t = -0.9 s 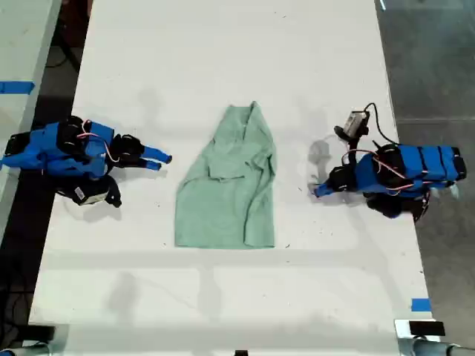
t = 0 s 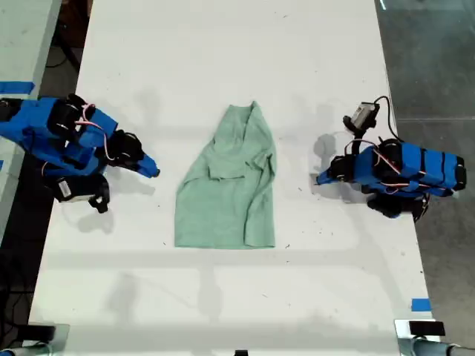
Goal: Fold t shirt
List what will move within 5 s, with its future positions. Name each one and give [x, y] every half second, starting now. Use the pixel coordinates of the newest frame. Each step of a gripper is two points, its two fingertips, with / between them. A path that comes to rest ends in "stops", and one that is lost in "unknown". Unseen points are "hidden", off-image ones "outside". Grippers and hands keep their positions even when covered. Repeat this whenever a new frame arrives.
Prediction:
robot's left gripper: [158, 178]/[158, 178] [179, 207]/[191, 209] [177, 211]/[179, 211] [186, 213]/[186, 213] [215, 203]/[215, 203] [242, 209]/[251, 211] [238, 201]/[245, 202] [184, 153]/[184, 153] [162, 164]/[164, 162] stops

